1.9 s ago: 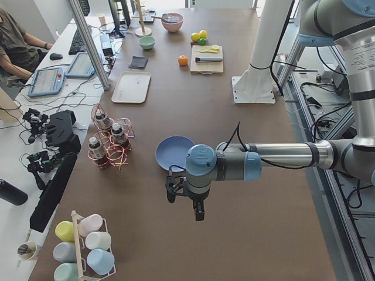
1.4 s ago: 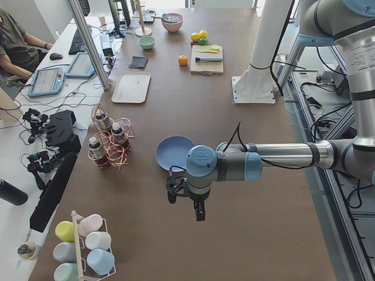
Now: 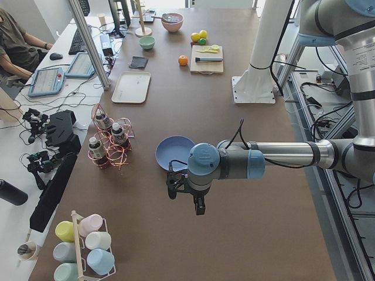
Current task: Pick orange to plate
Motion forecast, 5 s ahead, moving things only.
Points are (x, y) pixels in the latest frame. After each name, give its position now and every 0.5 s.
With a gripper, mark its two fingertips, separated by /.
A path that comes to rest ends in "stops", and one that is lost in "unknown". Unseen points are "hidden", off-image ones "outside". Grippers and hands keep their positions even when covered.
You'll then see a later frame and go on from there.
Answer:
blue plate: (176, 153) (176, 153) (176, 153) (176, 153) (176, 153) (176, 153) (176, 153) (176, 153) (177, 153) (176, 148) (175, 137)
robot's left gripper: (198, 209)/(195, 187) (196, 207)/(194, 185) (196, 206)/(194, 184) (194, 204)/(193, 182) (190, 195)/(191, 174) (184, 192)/(185, 172) (177, 183)/(179, 166) (169, 178)/(171, 163) (168, 176)/(170, 164) (172, 172)/(174, 164) (172, 155)/(173, 154)
robot's right gripper: (191, 4)/outside (192, 4)/outside (192, 5)/(190, 1) (194, 7)/(192, 4) (193, 8)/(191, 5) (192, 9)/(190, 6) (189, 12)/(187, 9) (187, 19)/(185, 15) stops

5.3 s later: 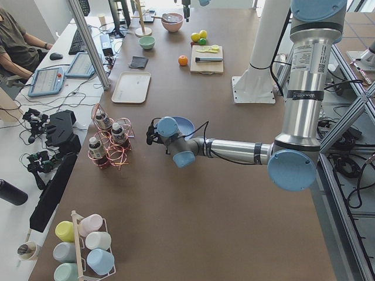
blue plate: (175, 130) (179, 114) (184, 97) (187, 85) stops
orange: (183, 60) (183, 60) (183, 60) (183, 60) (183, 60) (183, 60) (185, 64) (188, 73) (192, 80) (191, 83) (191, 84)
robot's left gripper: (171, 131)/(171, 130) (180, 104)/(180, 103) (189, 99)/(189, 98) (189, 97)/(189, 97) (188, 98)/(188, 95) (189, 101)/(188, 91) (189, 101)/(188, 91) (182, 107)/(182, 97) (174, 118)/(174, 107) stops
robot's right gripper: (184, 22)/(183, 18) (182, 30)/(181, 27) (184, 44)/(183, 39) (184, 54)/(183, 49) (184, 60)/(182, 54) (184, 62)/(182, 56) (182, 62)/(181, 57) (184, 67)/(184, 62) (192, 83)/(192, 77) (192, 86)/(192, 80) (190, 86)/(191, 80)

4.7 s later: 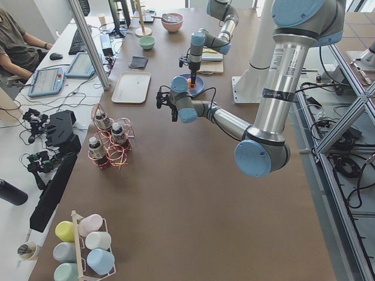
robot's left gripper: (173, 120)/(174, 109) (173, 120)/(174, 109) (173, 119)/(174, 107) (166, 120)/(167, 107) (157, 145)/(161, 127) (147, 172)/(156, 153) (155, 184)/(163, 163) (161, 192)/(168, 170) (166, 198)/(172, 177) (168, 200)/(174, 179) (169, 201)/(175, 180)
robot's right gripper: (191, 86)/(191, 80) (190, 86)/(190, 80) (186, 80)/(187, 73) (178, 47)/(178, 41) (177, 18)/(174, 13) (180, 1)/outside outside stops

